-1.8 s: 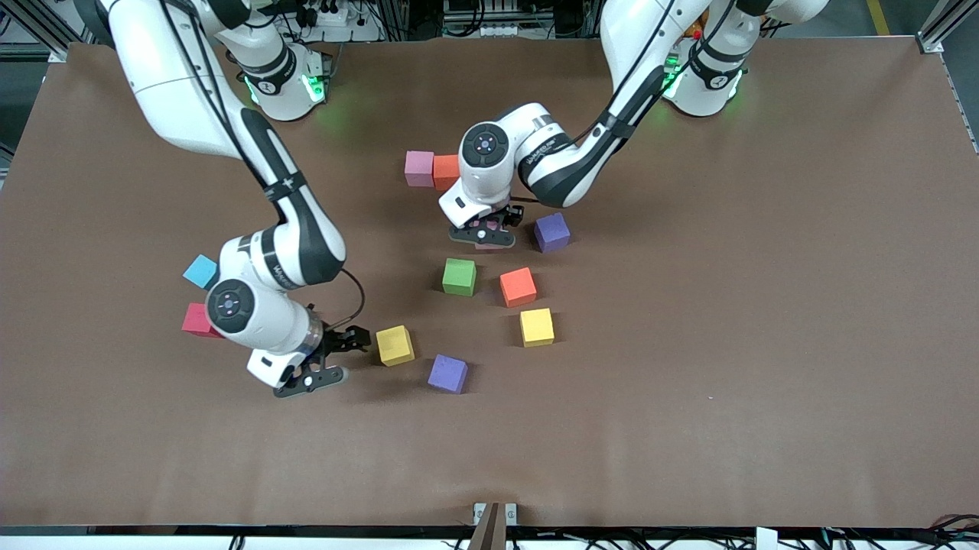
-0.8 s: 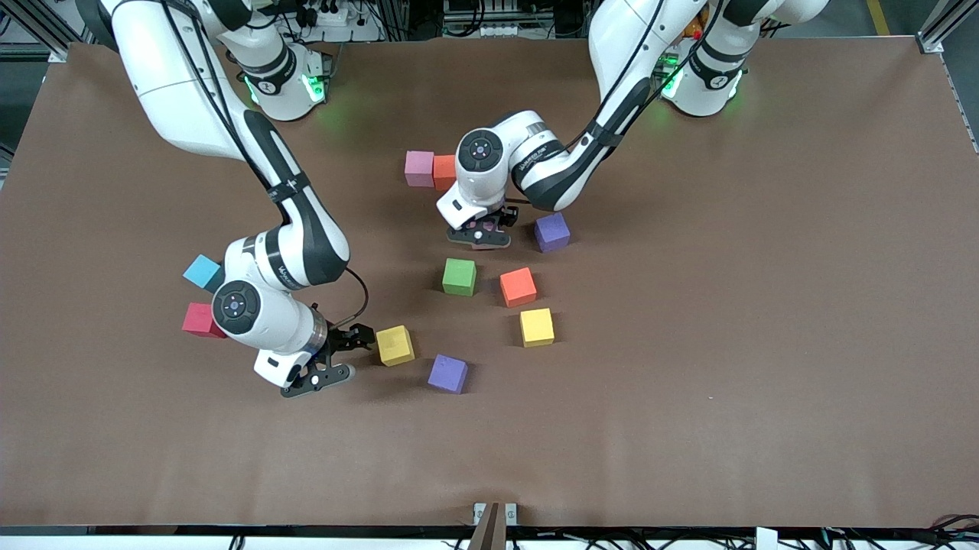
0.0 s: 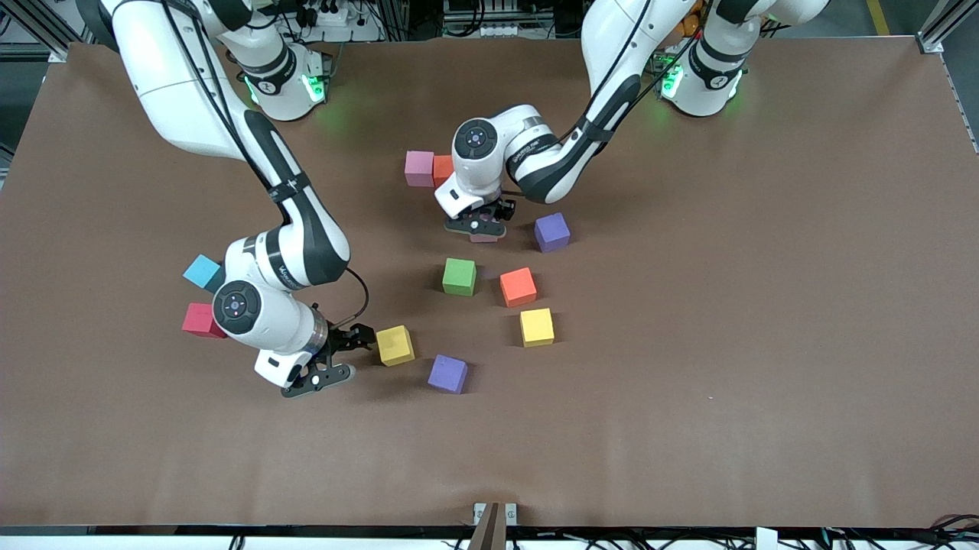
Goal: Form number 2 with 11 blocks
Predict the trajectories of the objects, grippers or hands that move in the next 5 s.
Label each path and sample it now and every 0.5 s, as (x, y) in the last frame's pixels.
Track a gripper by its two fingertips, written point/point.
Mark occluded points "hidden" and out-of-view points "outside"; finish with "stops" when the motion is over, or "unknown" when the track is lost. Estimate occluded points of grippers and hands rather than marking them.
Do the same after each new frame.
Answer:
robot's left gripper: (472, 217)/(494, 220) (468, 214)/(489, 217) (468, 214)/(489, 217) (467, 214)/(490, 217) (462, 212)/(499, 216) (461, 213)/(498, 217) (462, 213)/(500, 216) (499, 228)/(541, 232) (534, 254)/(574, 254) (530, 234)/(569, 229) (533, 230)/(571, 224)
robot's right gripper: (329, 359)/(369, 346) (330, 359)/(370, 345) (331, 359)/(370, 345) (331, 359)/(371, 345) (336, 356)/(376, 343) (353, 343)/(393, 336) (371, 327)/(412, 321) (399, 307)/(439, 302) (433, 285)/(473, 278) stops

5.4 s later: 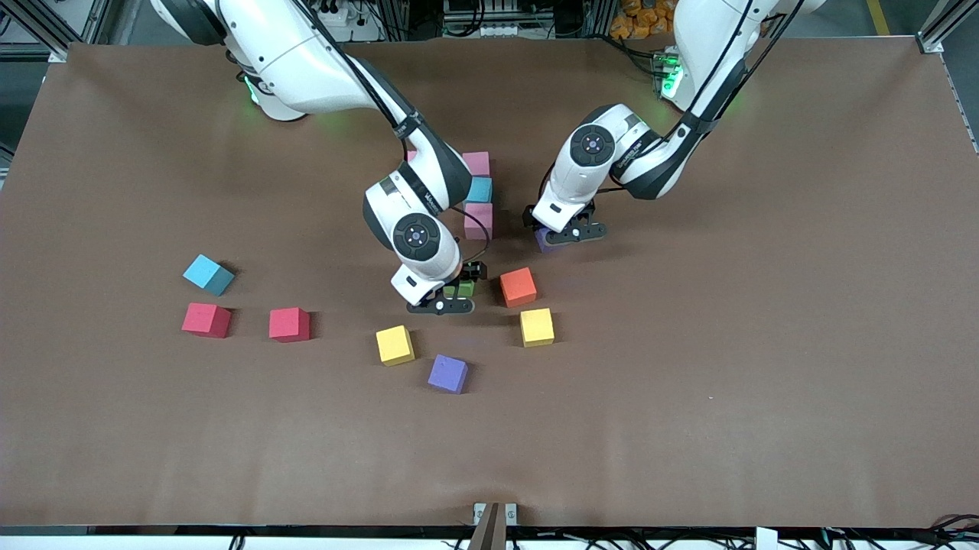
green block: (459, 280) (458, 277) (463, 263) hidden hidden (441, 211) (438, 213) (438, 215) stops
purple block: (551, 232) (551, 232) (546, 233) (538, 232) stops
robot's left gripper: (534, 228)/(569, 222) (540, 228)/(561, 224) (535, 229)/(556, 224) (523, 227)/(544, 222) stops
robot's right gripper: (434, 278)/(473, 277) (440, 276)/(469, 277) (452, 265)/(477, 262) (439, 240)/(462, 230) (431, 213)/(449, 195) (438, 217)/(445, 195) (434, 225)/(436, 202) (436, 225)/(437, 202) (444, 226)/(445, 203) stops

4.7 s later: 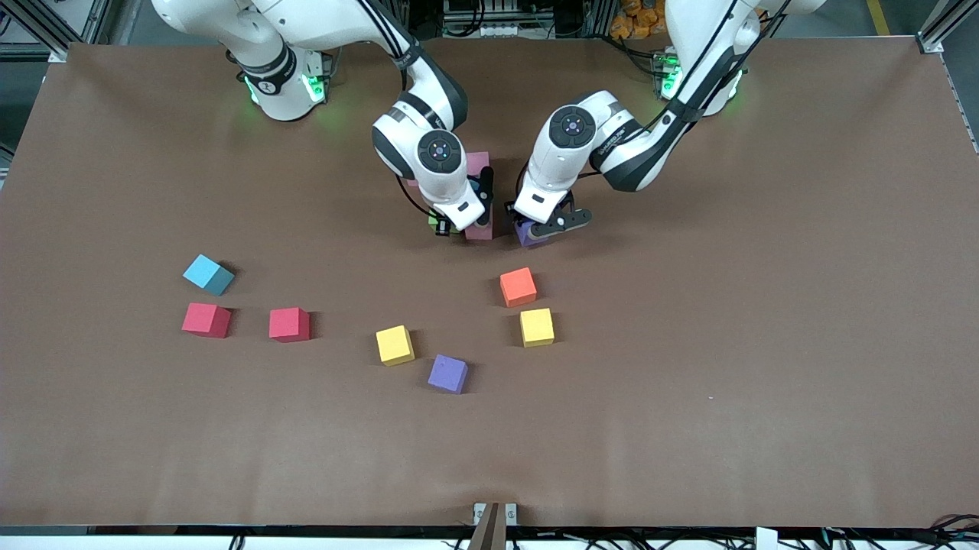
purple block: (531, 229) (531, 229) (531, 229) (531, 229) (531, 229) (529, 230) (529, 234) (510, 233) (459, 222) (431, 218) (412, 218)
robot's left gripper: (519, 223)/(539, 217) (518, 223)/(539, 217) (518, 223)/(539, 217) (518, 223)/(539, 217) (518, 223)/(538, 217) (517, 225)/(537, 219) (518, 229)/(538, 222) (509, 231)/(531, 224) (449, 217)/(469, 207) (420, 223)/(431, 205) (393, 223)/(395, 202)
robot's right gripper: (445, 227)/(447, 205) (447, 226)/(449, 204) (448, 224)/(451, 202) (447, 230)/(451, 196) (447, 232)/(451, 196) (446, 231)/(450, 194) (439, 224)/(446, 187) (364, 269)/(388, 233) (289, 310)/(325, 283) (317, 345)/(355, 322) (355, 354)/(394, 337)

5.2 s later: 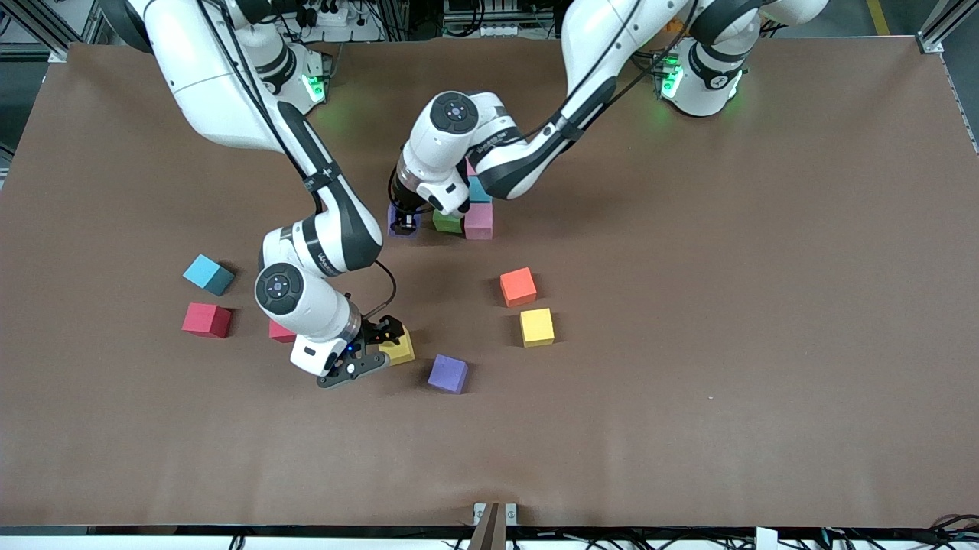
purple block: (404, 218) (407, 213) (411, 213) (415, 214) (415, 214) (417, 214) (420, 215) (423, 216) stops
yellow block: (395, 345) (395, 345) (396, 344) (396, 344) (397, 344) (399, 343) (399, 343) (385, 346) (369, 348) stops
robot's left gripper: (395, 228)/(394, 208) (395, 217)/(394, 198) (405, 224)/(404, 205) (405, 224)/(404, 205) (406, 224)/(405, 205) (409, 225)/(409, 206) (412, 225)/(412, 206) (415, 225)/(415, 206) (429, 233)/(429, 208) stops
robot's right gripper: (357, 357)/(396, 341) (364, 363)/(403, 350) (375, 361)/(414, 350) (374, 364)/(413, 354) (374, 355)/(414, 349) (377, 351)/(416, 345) (387, 351)/(411, 346) (369, 353)/(392, 349) (356, 355)/(378, 352) stops

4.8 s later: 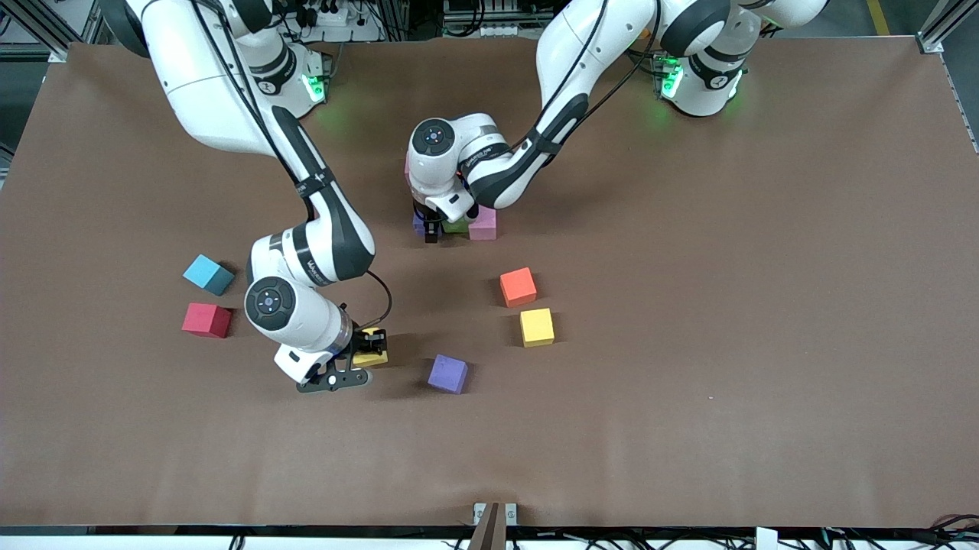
yellow block: (370, 347) (370, 347) (370, 347) (370, 345) (367, 333) (360, 311) (367, 292) (397, 281) (409, 268) (420, 255) (427, 247)
robot's left gripper: (430, 237)/(430, 209) (428, 237)/(428, 209) (424, 234)/(424, 206) (424, 230)/(424, 202) (423, 226)/(424, 197) (433, 207)/(437, 174) (489, 224)/(504, 192) (564, 264)/(588, 233) (611, 287)/(647, 258) (630, 298)/(673, 276) (640, 298)/(685, 276)
robot's right gripper: (357, 354)/(379, 351) (357, 354)/(379, 350) (357, 354)/(379, 350) (358, 354)/(379, 350) (360, 343)/(382, 340) (338, 314)/(360, 311) (353, 295)/(375, 291) (396, 290)/(418, 286) (411, 277)/(431, 274) (412, 259)/(432, 257) (417, 253)/(437, 251)

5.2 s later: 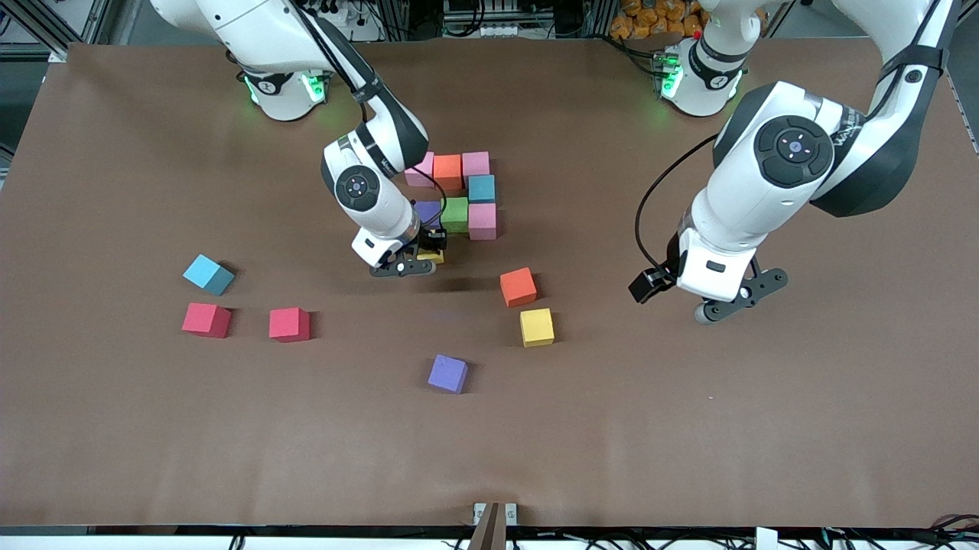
robot's right gripper: (417, 253)/(437, 251) (417, 252)/(437, 249) (420, 248)/(439, 245) (413, 244)/(443, 240) (408, 244)/(445, 239) (401, 273)/(440, 270) (413, 321)/(453, 324) (413, 366)/(455, 368) (412, 383)/(453, 388) (427, 381)/(467, 388) (428, 382)/(467, 386)

